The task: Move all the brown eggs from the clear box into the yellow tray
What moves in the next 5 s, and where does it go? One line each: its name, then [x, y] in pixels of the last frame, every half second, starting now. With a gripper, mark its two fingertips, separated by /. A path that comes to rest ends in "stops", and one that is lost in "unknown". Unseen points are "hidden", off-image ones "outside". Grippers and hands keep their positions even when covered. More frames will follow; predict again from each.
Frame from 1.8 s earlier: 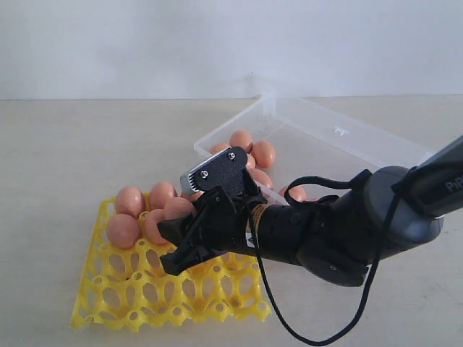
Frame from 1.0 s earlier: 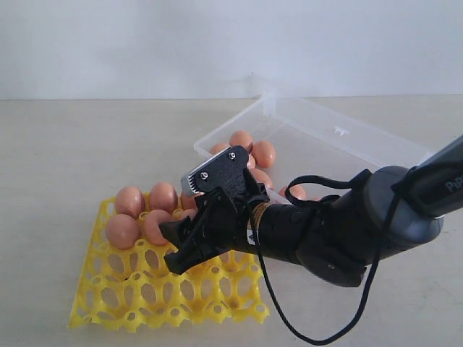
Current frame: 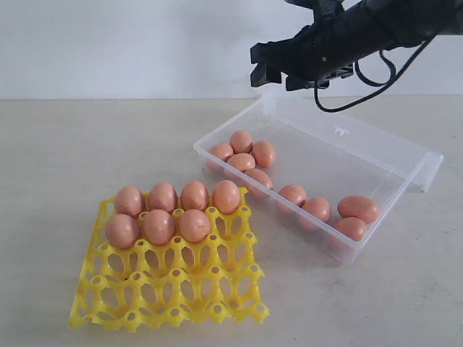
brown egg: [263, 154] [263, 154] [273, 152] [286, 141] [260, 156] [207, 191] [230, 197] [228, 206] [226, 197] [225, 206] [226, 221]
robot's right gripper: [252, 81]/[283, 86] [253, 140]/[280, 137] [256, 154]/[282, 151] [261, 152]/[279, 150] [281, 108]/[309, 93] [176, 202]/[200, 188] [215, 210]/[235, 200] [209, 196]/[229, 186] [213, 204]/[233, 193] [211, 208]/[230, 196] [207, 210]/[232, 193]

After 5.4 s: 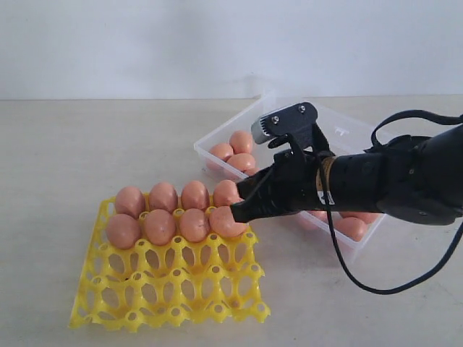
yellow egg tray: [170, 260] [170, 260] [156, 262] stops
brown egg: [194, 226] [194, 226] [184, 228] [184, 228] [184, 228] [184, 228] [184, 228] [184, 228] [184, 228] hidden hidden
brown egg: [228, 221] [226, 222] [218, 226] [218, 227] [218, 227] [218, 227] [218, 227] [218, 227] [218, 227] hidden hidden
brown egg: [258, 182] [258, 182] [258, 182] [258, 182] [258, 182] [258, 182] [267, 185] [268, 184] [283, 134] [154, 166] [59, 228]
robot's right gripper: [239, 189]/[243, 187] [248, 208]/[248, 208] [237, 223]/[237, 223] [258, 117]/[258, 117] [267, 161]/[268, 161] [247, 167]/[269, 159] [248, 190]/[269, 183] [248, 188]/[268, 183] [269, 129]/[297, 132] [162, 19]/[198, 10] [29, 238]/[63, 220]

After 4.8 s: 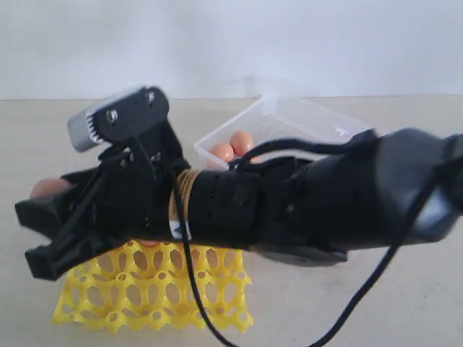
brown egg: [54, 199] [77, 229] hidden hidden [84, 236] [95, 249] [106, 261] stops
robot's right gripper: [29, 205]/[65, 182] [51, 245]/[83, 227] [82, 229]/[113, 216] [66, 244]/[95, 223] [65, 246]/[94, 224] [65, 247]/[95, 224] [61, 250]/[99, 221] [336, 154]/[350, 144] [287, 166]/[311, 162] [271, 187]/[291, 182] [270, 198]/[289, 194]

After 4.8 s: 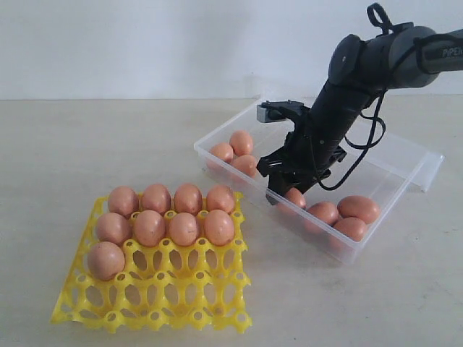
brown egg: [292, 202] [292, 189] [302, 138] [266, 134] [197, 179] [127, 224] [120, 235] [128, 237] [130, 240] [132, 244] [144, 260]
robot's right gripper: [270, 199]/[290, 194] [271, 198]/[290, 194] [273, 118]/[295, 116] [348, 81]/[377, 83] [234, 78]/[254, 69] [127, 226]/[153, 210] [101, 227]/[125, 208] [110, 241]/[131, 220] [112, 249]/[132, 227] [111, 251]/[133, 228] [105, 245]/[129, 221]

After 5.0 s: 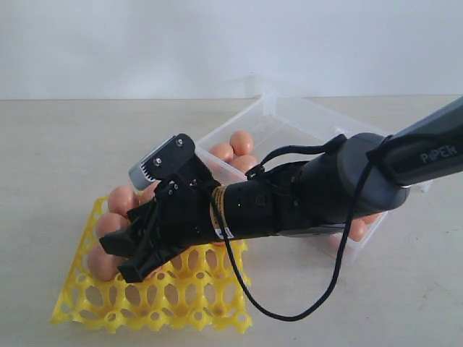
robot's right gripper: [105, 245]/[129, 221] [266, 149]/[269, 148] [427, 142]/[431, 139] [449, 25]/[453, 23] outside [342, 146]/[344, 144] [315, 122]/[316, 120] [312, 111]/[313, 110] [329, 199]/[345, 173] [334, 194]/[351, 167] [340, 202]/[359, 176]

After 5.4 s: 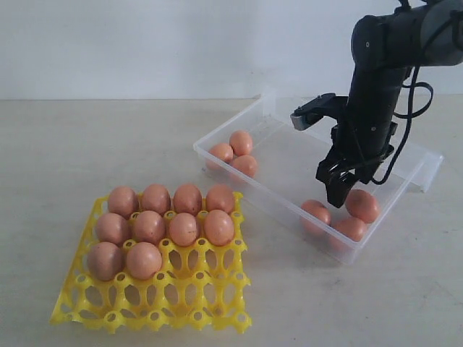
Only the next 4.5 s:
brown egg: [362, 206] [352, 206] [356, 205] [330, 178] [303, 151] hidden hidden hidden hidden [203, 150]
robot's right gripper: [334, 201]/[358, 181] [335, 209]/[360, 191] [335, 206]/[353, 196] [332, 202]/[351, 192] [289, 143]/[311, 144] [364, 62]/[395, 64] outside outside outside [208, 56]/[219, 62]

